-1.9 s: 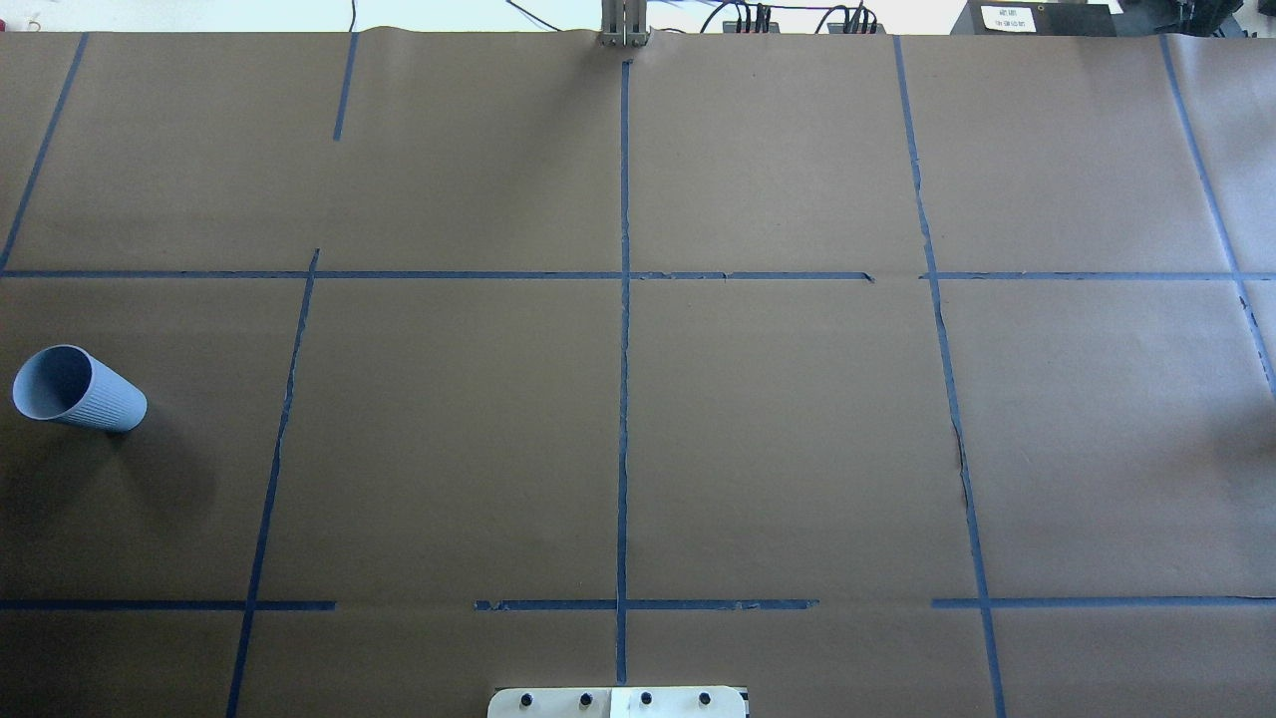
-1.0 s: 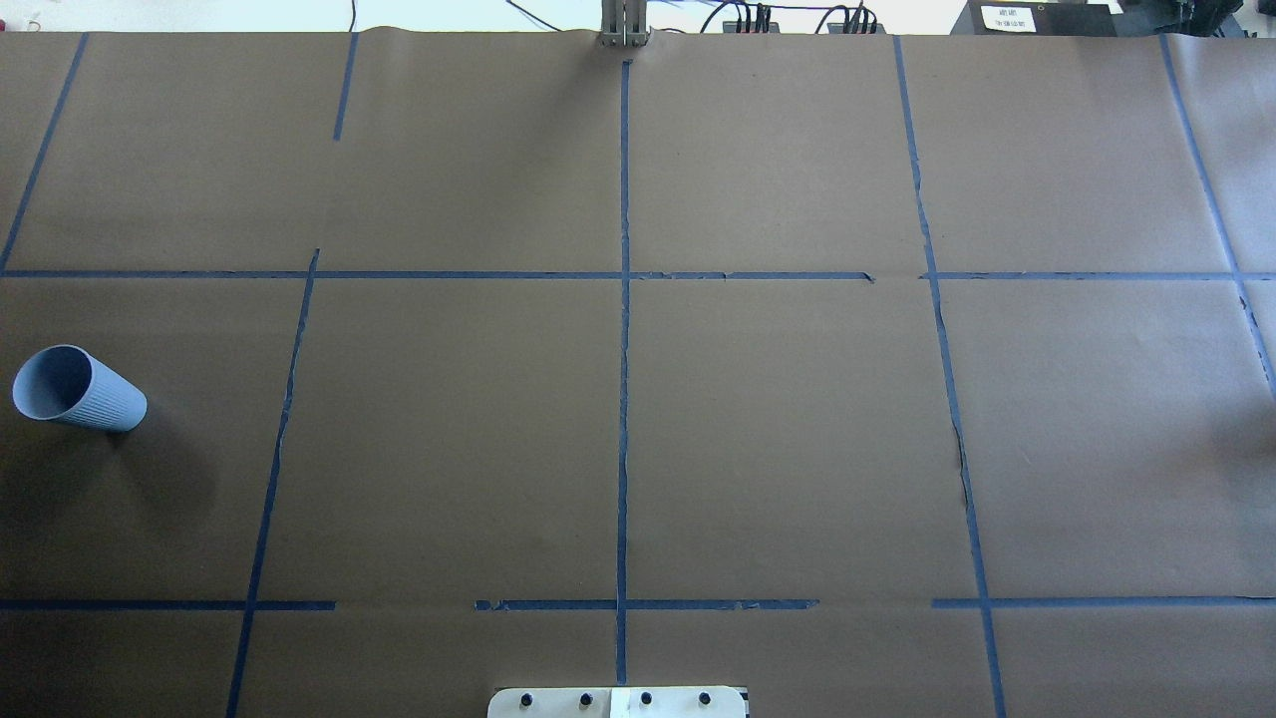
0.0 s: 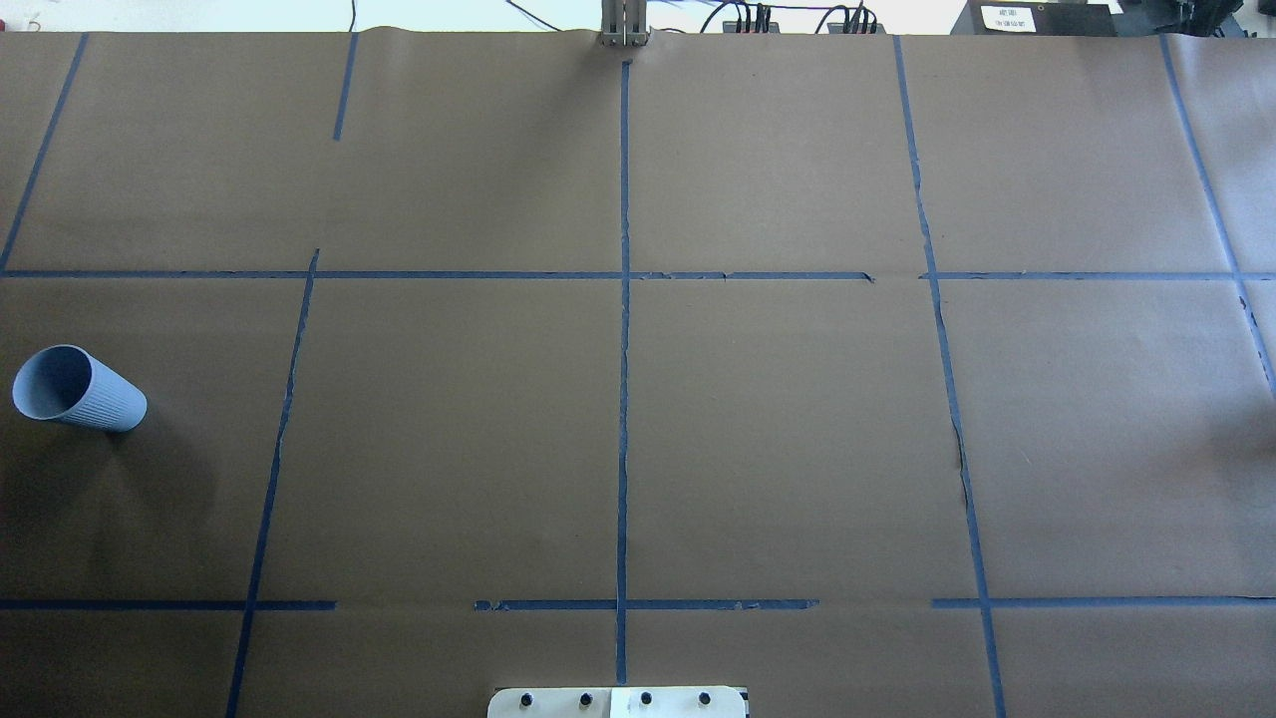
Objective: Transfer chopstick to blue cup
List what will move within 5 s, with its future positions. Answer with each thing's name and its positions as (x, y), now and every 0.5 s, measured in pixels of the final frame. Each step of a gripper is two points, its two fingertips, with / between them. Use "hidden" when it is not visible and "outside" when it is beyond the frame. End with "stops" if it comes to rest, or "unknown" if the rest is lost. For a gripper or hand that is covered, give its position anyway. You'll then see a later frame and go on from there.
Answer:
blue ribbed cup: (80, 389) (80, 389) (79, 391) (78, 395) (111, 371) (225, 335) (411, 353) (541, 367) (578, 373) (616, 378) (616, 378)
robot's left gripper: outside outside/(47, 377) outside/(62, 402) (10, 409)/(54, 406) (53, 395)/(57, 394) (186, 310)/(190, 310) (422, 358)/(426, 357) (540, 382)/(544, 381) (576, 386)/(580, 386) (574, 389)/(591, 386) (515, 340)/(592, 321)

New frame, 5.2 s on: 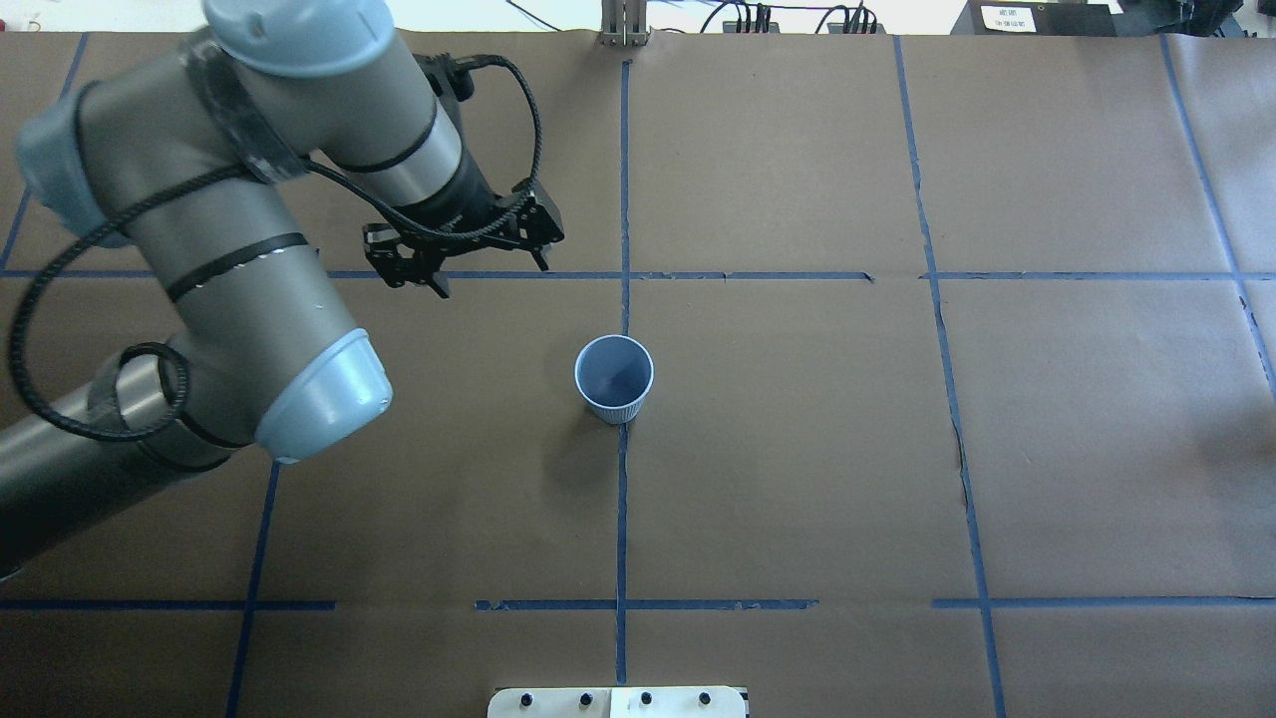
robot's left gripper: (451, 292)/(540, 268) (352, 275)/(451, 250) (270, 246)/(372, 219) (214, 222)/(320, 197) (186, 213)/(296, 194) stops

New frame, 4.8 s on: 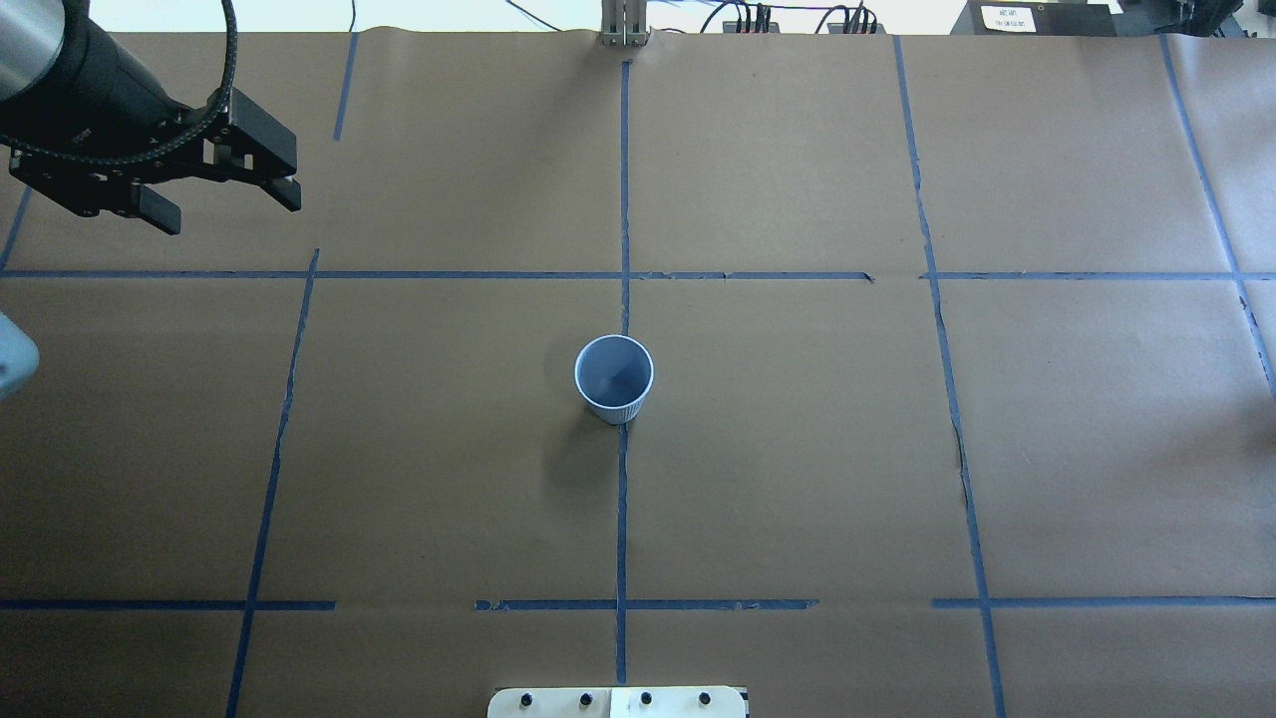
pink chopstick: hidden hidden hidden hidden hidden (1158, 156) (920, 183) (772, 251) (659, 340) (593, 395) (588, 403)
robot's left gripper: (181, 221)/(292, 200) (182, 219)/(294, 198) (185, 223)/(296, 201) (177, 226)/(287, 203) (109, 207)/(220, 192) (31, 188)/(144, 182) outside/(53, 161) outside outside stops
robot's right gripper: outside outside outside outside outside (1161, 168)/(1171, 171) (879, 204)/(889, 208) (672, 331)/(683, 334) (591, 407)/(601, 410) (578, 400)/(591, 403) (569, 361)/(630, 379)

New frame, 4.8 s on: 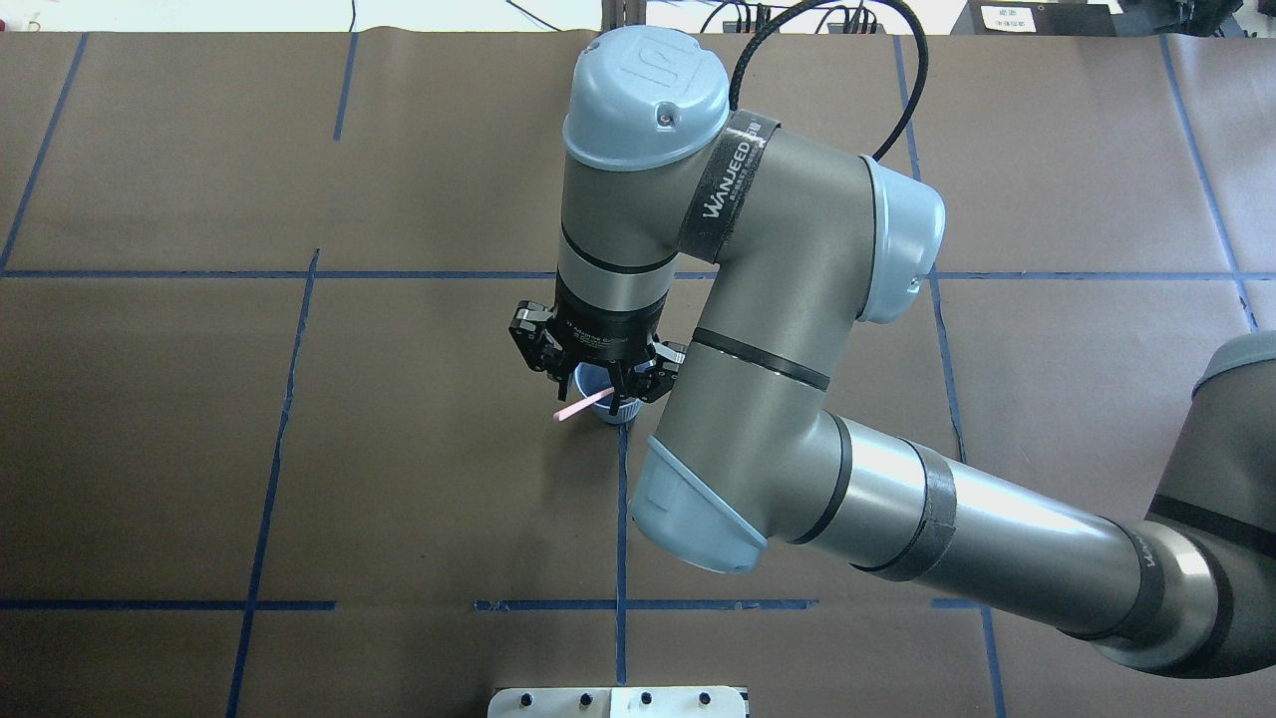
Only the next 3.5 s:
robot's right gripper: (564, 389)/(609, 401) (676, 266)/(770, 295) (967, 227)/(1057, 228) (1194, 224)/outside outside outside outside outside

